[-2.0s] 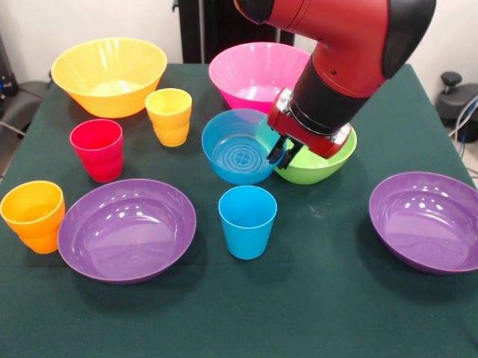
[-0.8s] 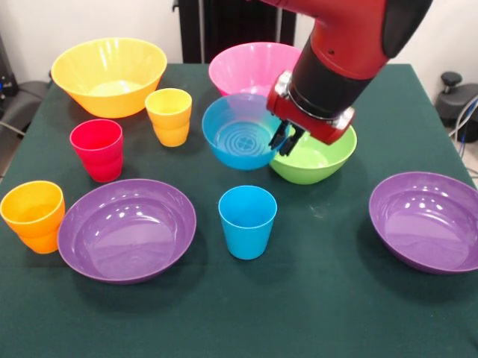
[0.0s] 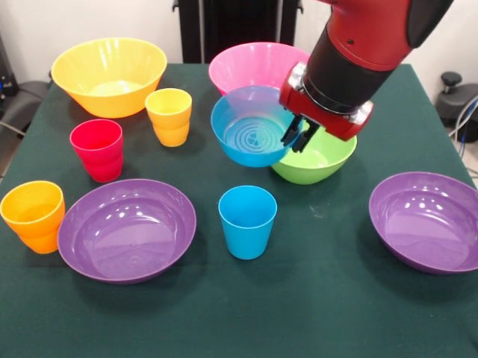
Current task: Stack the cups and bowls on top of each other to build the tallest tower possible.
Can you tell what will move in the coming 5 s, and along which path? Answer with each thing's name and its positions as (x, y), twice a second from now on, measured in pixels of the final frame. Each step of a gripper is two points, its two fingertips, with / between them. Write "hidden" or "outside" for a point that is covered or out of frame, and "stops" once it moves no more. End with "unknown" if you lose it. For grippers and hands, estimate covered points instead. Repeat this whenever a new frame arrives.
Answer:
translucent blue bowl: (255, 125) (251, 148) (246, 165) (248, 174) (248, 176) (246, 177) (247, 180) (249, 184) stops
gripper: (283, 150)/(283, 150) (284, 168)/(284, 168) (276, 189)/(276, 189) (276, 204)/(276, 204) (276, 205)/(276, 205) (276, 205)/(276, 205) (273, 208)/(273, 208) (273, 216)/(273, 216) (275, 221)/(275, 221) stops

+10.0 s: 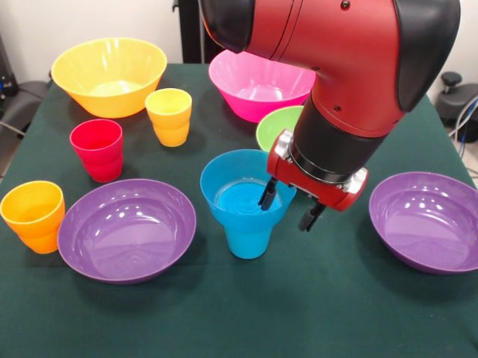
gripper: (289, 234)/(260, 218) (289, 235)/(260, 218) (289, 235)/(260, 218) (290, 230)/(261, 213) (293, 203)/(264, 186) (297, 181)/(266, 162) (300, 155)/(268, 134) (308, 43)/(277, 21) outside outside outside

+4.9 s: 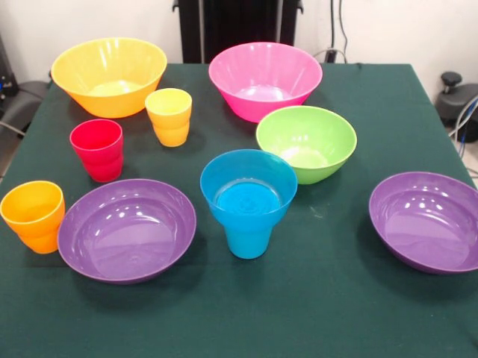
gripper: outside outside (238, 13)/outside (229, 33)/(206, 20) (230, 49)/(208, 37) (222, 68)/(200, 58) (220, 83)/(199, 75) (223, 90)/(202, 83) (219, 91)/(199, 83) (220, 76)/(199, 68) (229, 66)/(208, 58)

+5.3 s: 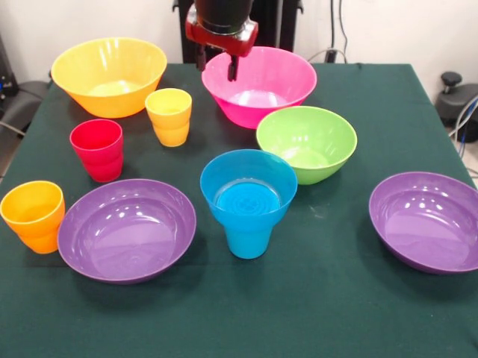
light yellow cup: (170, 116) (170, 116) (170, 116) (170, 116) (170, 116) (170, 116) (171, 115) (175, 116) (177, 114) (177, 108) (177, 103)
gripper: (232, 75)/(210, 67) (229, 96)/(206, 88) (223, 111)/(199, 103) (214, 109)/(190, 101) (206, 106)/(182, 98) (194, 103)/(170, 95) (193, 105)/(169, 97) (201, 116)/(177, 108) (211, 114)/(188, 108) (207, 98)/(185, 91) (193, 79)/(170, 70)

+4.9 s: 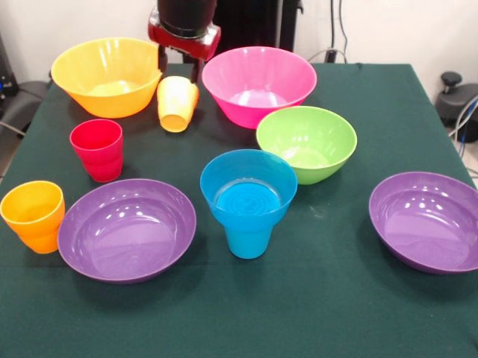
gripper: (196, 80)/(174, 71) (181, 88)/(157, 80) (182, 108)/(159, 101) (180, 114)/(156, 106) (178, 109)/(153, 102) (176, 117)/(150, 111) (173, 128)/(146, 122) (163, 134)/(134, 129) (159, 134)/(130, 130) (153, 133)/(124, 129) (145, 131)/(116, 127)

